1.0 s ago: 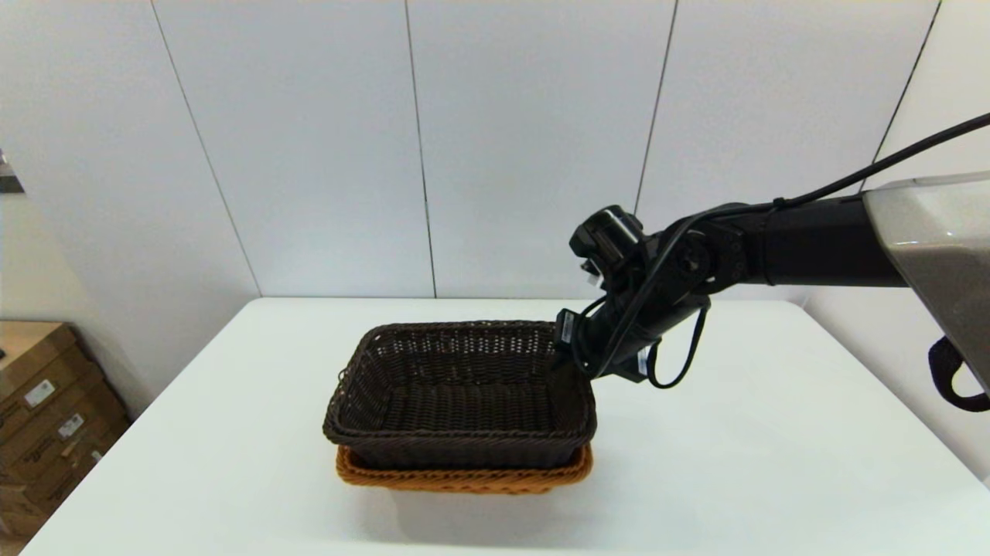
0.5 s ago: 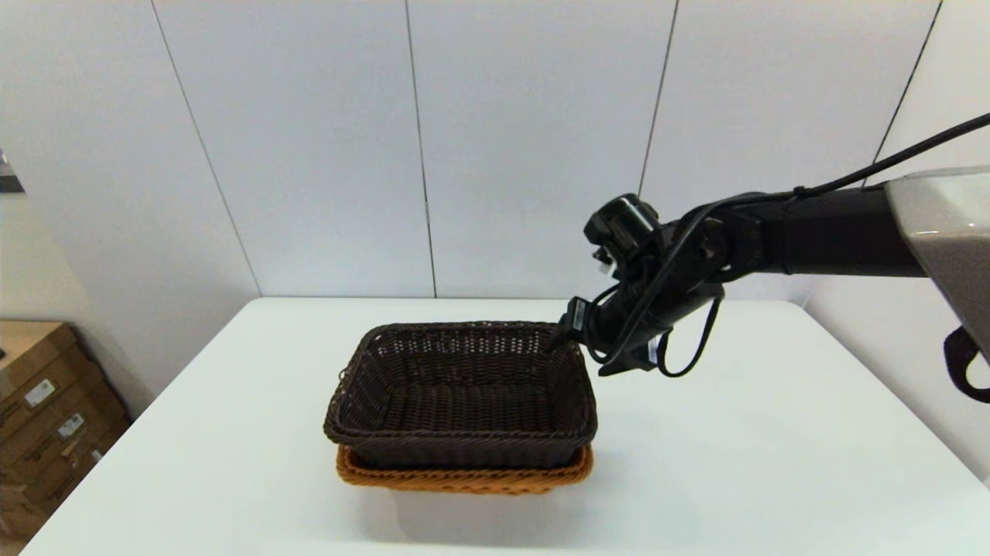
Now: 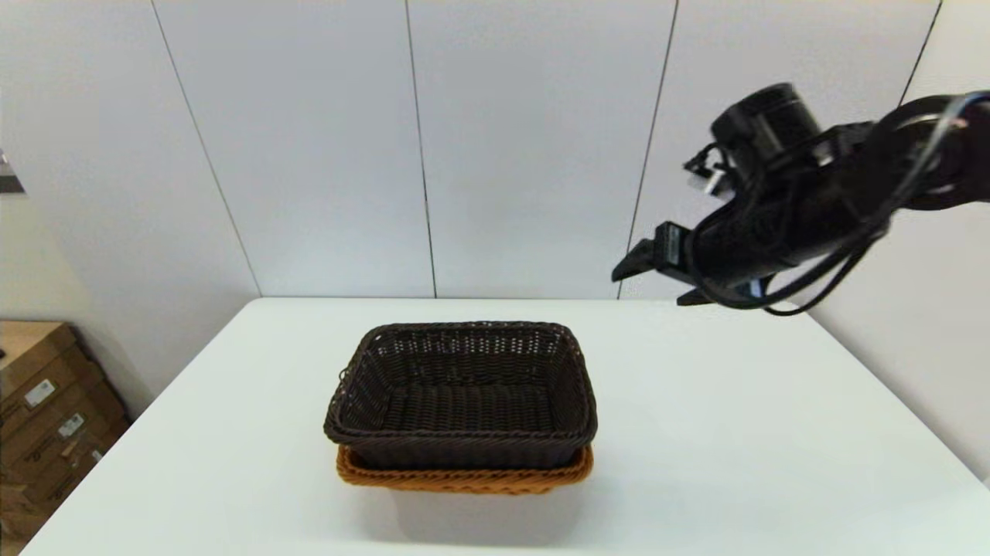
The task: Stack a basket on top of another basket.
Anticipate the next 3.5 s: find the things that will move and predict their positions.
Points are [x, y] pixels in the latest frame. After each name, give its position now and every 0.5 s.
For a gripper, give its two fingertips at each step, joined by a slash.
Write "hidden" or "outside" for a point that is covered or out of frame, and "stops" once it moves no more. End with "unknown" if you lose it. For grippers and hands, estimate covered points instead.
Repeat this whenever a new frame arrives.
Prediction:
robot's right gripper: [631, 268]/[695, 291] [857, 338]/[935, 334] outside outside outside outside outside outside

